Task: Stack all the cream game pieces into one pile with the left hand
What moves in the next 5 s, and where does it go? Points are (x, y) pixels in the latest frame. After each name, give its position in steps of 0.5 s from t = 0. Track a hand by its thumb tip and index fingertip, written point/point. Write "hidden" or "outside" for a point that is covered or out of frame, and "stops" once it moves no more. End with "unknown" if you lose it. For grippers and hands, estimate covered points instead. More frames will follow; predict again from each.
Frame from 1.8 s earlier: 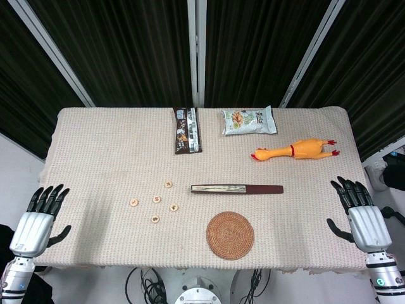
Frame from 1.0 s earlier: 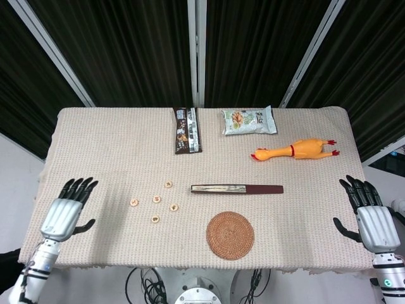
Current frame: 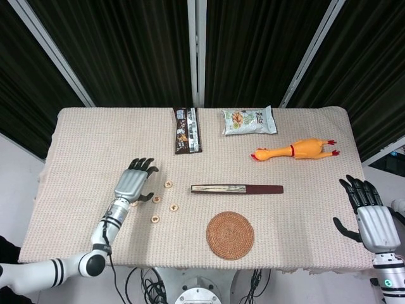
cream round game piece: (168, 184) (168, 184) (168, 184) (168, 184) (167, 184) (158, 184) (139, 192) (135, 199) stops
left robot hand: (153, 194)/(158, 170) (160, 193)/(163, 175) (166, 191)/(168, 178) (167, 191)/(168, 179) (167, 190)/(168, 179) (157, 189)/(158, 180) (138, 197)/(139, 187) (135, 205)/(135, 195) (133, 207)/(133, 198) (133, 207)/(133, 197) (134, 207)/(135, 195)

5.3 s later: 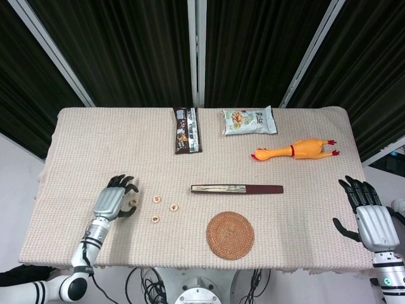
cream round game piece: (156, 199) (156, 199) (156, 199) (156, 199) (156, 199) (152, 199) (138, 201) (134, 201) (134, 201) (134, 201) hidden
left robot hand: (135, 207)/(137, 191) (153, 203)/(157, 187) (154, 203)/(156, 191) (156, 204)/(157, 194) (156, 204)/(156, 195) (152, 203)/(152, 194) (138, 206)/(138, 197) (134, 206)/(133, 196) (134, 205)/(133, 196) (134, 206)/(134, 195) (142, 211)/(143, 199)

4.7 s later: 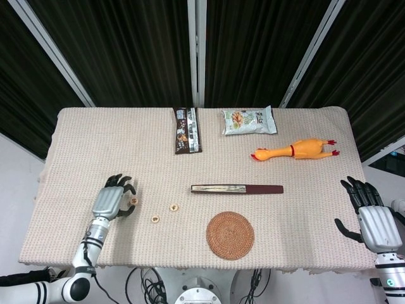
cream round game piece: (155, 219) (155, 219) (155, 219) (155, 219) (155, 219) (155, 220) (154, 221) (152, 217) (143, 204) (135, 201) (134, 201)
left robot hand: (134, 206)/(134, 194) (148, 214)/(149, 203) (155, 221)/(157, 210) (154, 224)/(156, 214) (155, 223)/(156, 215) (155, 224)/(156, 215) (155, 225)/(156, 216) (152, 222)/(153, 213) (143, 208)/(143, 199) (135, 205)/(135, 196) (134, 206)/(135, 197)
right robot hand: (336, 220)/(342, 181) (339, 219)/(346, 180) (342, 219)/(349, 180) (342, 219)/(350, 179) (341, 219)/(349, 180) stops

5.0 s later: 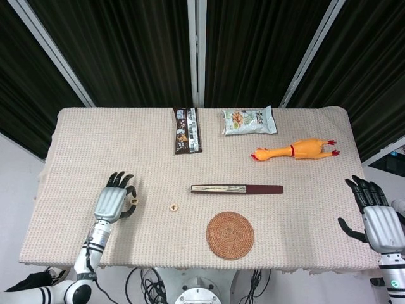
cream round game piece: (174, 207) (174, 207) (174, 207) (174, 207) (174, 207) (174, 207) (173, 208) (169, 207) (140, 200) (136, 200) (134, 200)
left robot hand: (134, 206)/(135, 197) (134, 206)/(135, 195) (140, 208)/(142, 193) (157, 212)/(161, 196) (169, 214)/(173, 200) (173, 213)/(175, 203) (173, 213)/(174, 204) (169, 212)/(170, 203) (140, 205)/(140, 195) (136, 205)/(137, 195) (134, 205)/(134, 195)
right robot hand: (339, 219)/(346, 180) (339, 219)/(346, 180) (340, 219)/(346, 180) (343, 218)/(351, 179) (346, 218)/(356, 179) (346, 219)/(356, 179) (347, 219)/(356, 179) (347, 217)/(358, 178) (342, 219)/(350, 179) stops

